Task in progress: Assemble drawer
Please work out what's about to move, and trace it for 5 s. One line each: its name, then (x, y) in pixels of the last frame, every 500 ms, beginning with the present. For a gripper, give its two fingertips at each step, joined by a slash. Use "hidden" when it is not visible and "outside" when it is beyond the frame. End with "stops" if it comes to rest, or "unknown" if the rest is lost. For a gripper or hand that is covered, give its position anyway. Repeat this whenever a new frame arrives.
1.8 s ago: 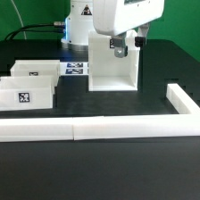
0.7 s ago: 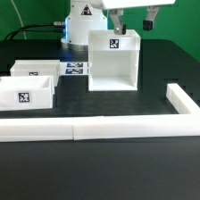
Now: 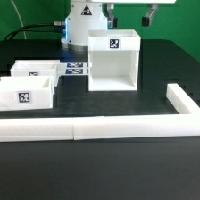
white open-front drawer housing: (114, 60) (114, 60) (114, 60) (114, 60) (114, 60) (115, 60) (116, 62) (123, 73) (130, 85) (128, 84) (127, 79)
robot gripper: (116, 27)/(144, 27) (116, 30)/(146, 30) (117, 32)/(148, 33) (120, 38)/(151, 38) (130, 38)/(142, 39) (134, 39)/(138, 39) (135, 41)/(140, 41) (144, 50)/(149, 50) (154, 61)/(160, 60) (155, 60)/(161, 60) (157, 58)/(163, 59)

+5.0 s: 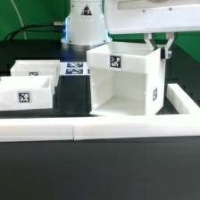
white open-front drawer housing: (127, 79) (135, 78) (145, 76) (151, 78) (157, 83) (162, 85) (161, 86) stops
robot gripper: (157, 58)/(163, 59) (162, 57)/(167, 60) (166, 57)/(169, 60) (172, 60)/(175, 64) (179, 67)/(182, 71) (186, 71)/(189, 75) (182, 69)/(195, 78) (181, 68)/(198, 79) (164, 47)/(191, 50) (151, 48)/(190, 50) (113, 46)/(154, 43)

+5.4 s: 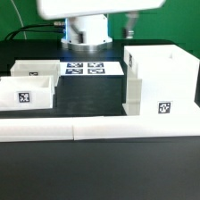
white drawer with knob: (25, 92) (25, 92) (25, 92) (25, 92) (25, 92) (25, 92) (27, 91) (33, 87) (38, 83) (46, 82) (54, 82)
robot gripper: (82, 43)/(126, 38) (50, 52)/(92, 48) (44, 58)/(84, 54) (35, 75)/(72, 71) (34, 87)/(70, 84) (36, 94)/(69, 92) (43, 93)/(67, 91) (53, 89)/(69, 88) (63, 85)/(70, 85) (69, 83)/(74, 82) (74, 81)/(78, 79)

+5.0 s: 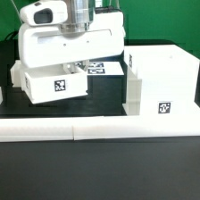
white drawer with knob: (54, 82) (62, 88) (71, 92) (80, 97) (84, 98) (87, 99) (90, 99) (94, 101) (100, 101) (106, 102) (109, 102)
robot gripper: (74, 81)/(78, 79) (75, 84)/(78, 82) (77, 89)/(79, 86) (78, 93)/(79, 90) (81, 95)/(82, 92) (84, 95)/(85, 93) (86, 96)/(87, 93) (90, 98)/(90, 95) (93, 98)/(93, 95) (96, 99)/(97, 96) (98, 100)/(98, 97)

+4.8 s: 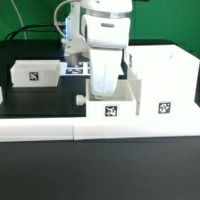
white drawer with knob: (110, 102) (109, 102) (111, 103) (113, 103) stops
robot gripper: (99, 100)/(99, 97) (98, 100)/(98, 97) (101, 101)/(101, 98) (103, 102)/(103, 98) (103, 102)/(103, 99) (103, 103)/(103, 100) (105, 102)/(104, 99) (104, 102)/(104, 99) (103, 102)/(103, 99) stops

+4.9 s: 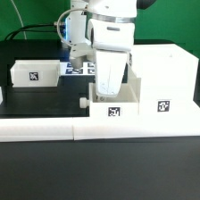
robot gripper: (102, 102)/(102, 99) (102, 102)/(101, 99) (100, 103)/(99, 99) (99, 103)/(98, 100) (100, 103)/(99, 100) (101, 103)/(100, 100) (103, 104)/(102, 101) (104, 104)/(104, 101) (105, 103)/(105, 100) (105, 107)/(104, 97) (102, 103)/(102, 87)

